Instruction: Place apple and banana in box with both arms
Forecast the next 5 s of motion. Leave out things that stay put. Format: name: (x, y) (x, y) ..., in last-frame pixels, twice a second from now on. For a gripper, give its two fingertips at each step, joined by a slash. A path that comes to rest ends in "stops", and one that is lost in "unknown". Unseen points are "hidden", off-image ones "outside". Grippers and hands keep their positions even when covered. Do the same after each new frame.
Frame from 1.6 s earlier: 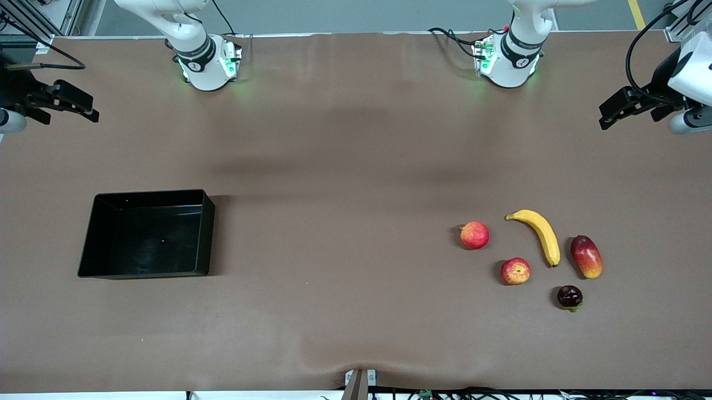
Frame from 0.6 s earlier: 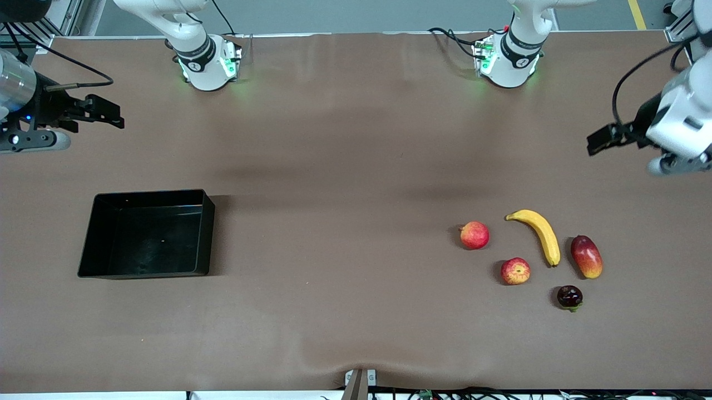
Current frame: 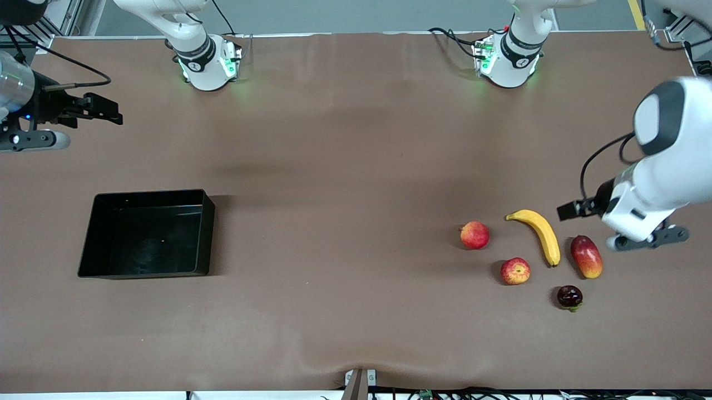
black box: (147, 233) (147, 233) (147, 233) (147, 233) (147, 233) (147, 233) (150, 229) (153, 224) (158, 219) (187, 217) (258, 211)
red-yellow apple: (515, 271) (515, 271) (515, 271) (515, 271) (516, 272) (517, 273) (517, 247) (517, 216) (516, 188) (513, 186) (492, 183)
robot's left gripper: (562, 216)/(600, 209) (530, 258)/(564, 253) (513, 271)/(544, 266) (505, 275)/(535, 271) (503, 276)/(527, 272) (505, 278)/(528, 275) (533, 252)/(560, 248) (516, 214)/(544, 207) (504, 194)/(531, 186) (502, 193)/(529, 184) (481, 189)/(507, 180)
robot's right gripper: (79, 123)/(120, 120) (80, 153)/(117, 152) (89, 201)/(124, 198) (72, 227)/(105, 221) (80, 237)/(110, 230) (84, 239)/(112, 232) (97, 239)/(104, 238) (99, 245)/(101, 244) (97, 241)/(98, 240) (128, 243)/(130, 242) (200, 234)/(201, 234)

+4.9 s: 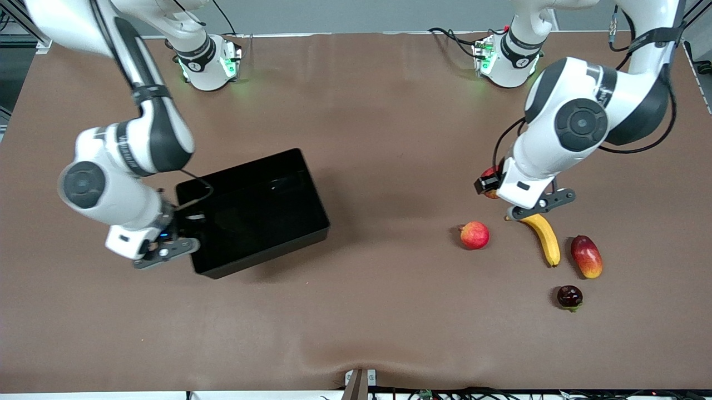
black box: (253, 212) (305, 204) (357, 195) (383, 189) stops
red-yellow apple: (495, 183) (469, 182) (442, 182) hidden hidden hidden hidden (413, 188) stops
robot's left gripper: (484, 189)/(510, 180) (446, 191)/(470, 181) (424, 190)/(447, 179) (411, 181)/(434, 171) (403, 183)/(424, 173) (400, 191)/(420, 182) (399, 200)/(425, 189) (441, 214)/(473, 198) (519, 228)/(555, 215) (564, 231)/(598, 220) (544, 237)/(572, 226)
robot's right gripper: (193, 235)/(195, 235) (259, 217)/(260, 216) (314, 193)/(315, 193) (329, 185)/(334, 185) (311, 189)/(337, 193) (250, 211)/(281, 215) (167, 208)/(201, 208) (88, 168)/(126, 167) (50, 139)/(92, 137) (29, 129)/(74, 128) (22, 126)/(68, 130)

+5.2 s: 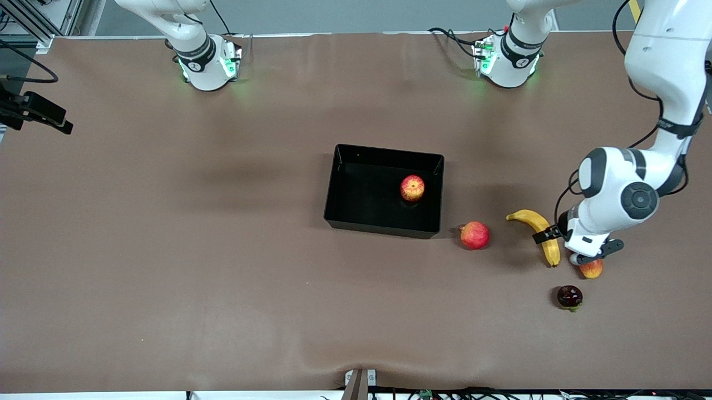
yellow banana: (540, 232) (536, 234) (491, 216) (445, 197) (391, 186) (370, 188) (366, 191) stops
robot's left gripper: (537, 238)/(563, 228) (533, 236)/(545, 231) (538, 233)/(549, 229) (448, 202)/(461, 198) (385, 183)/(398, 181) (368, 187)/(379, 185) (365, 195)/(376, 194) (363, 208)/(389, 207) (402, 216)/(436, 206) (508, 205)/(545, 190) (584, 183)/(626, 169)
robot's right gripper: (23, 126)/(69, 130) (22, 126)/(68, 130) (21, 126)/(67, 131) (12, 125)/(59, 130) (11, 124)/(58, 129) (8, 121)/(55, 126) outside/(34, 120) (4, 117)/(52, 123) (7, 118)/(54, 124) (15, 120)/(62, 125) (16, 121)/(63, 125)

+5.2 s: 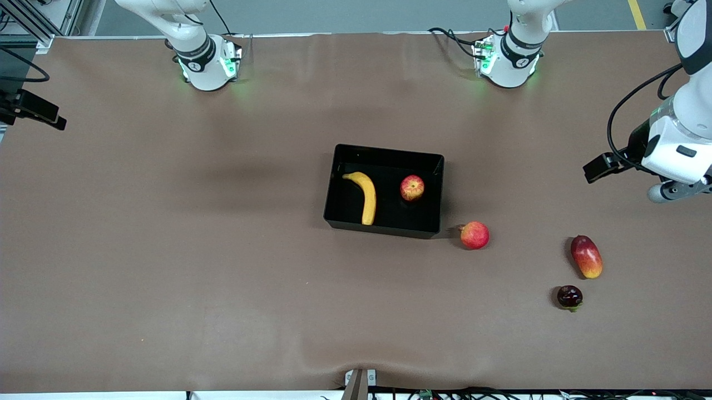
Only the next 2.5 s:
robot's left gripper: (589, 179)/(633, 167) (594, 172)/(641, 165) (596, 162)/(644, 155) (604, 138)/(652, 132) (601, 140)/(648, 134) (589, 138)/(635, 134)
robot's right gripper: (16, 121)/(63, 125) (16, 121)/(63, 125) (16, 121)/(63, 125) (17, 121)/(64, 125) (31, 126)/(77, 129) (29, 126)/(75, 129)

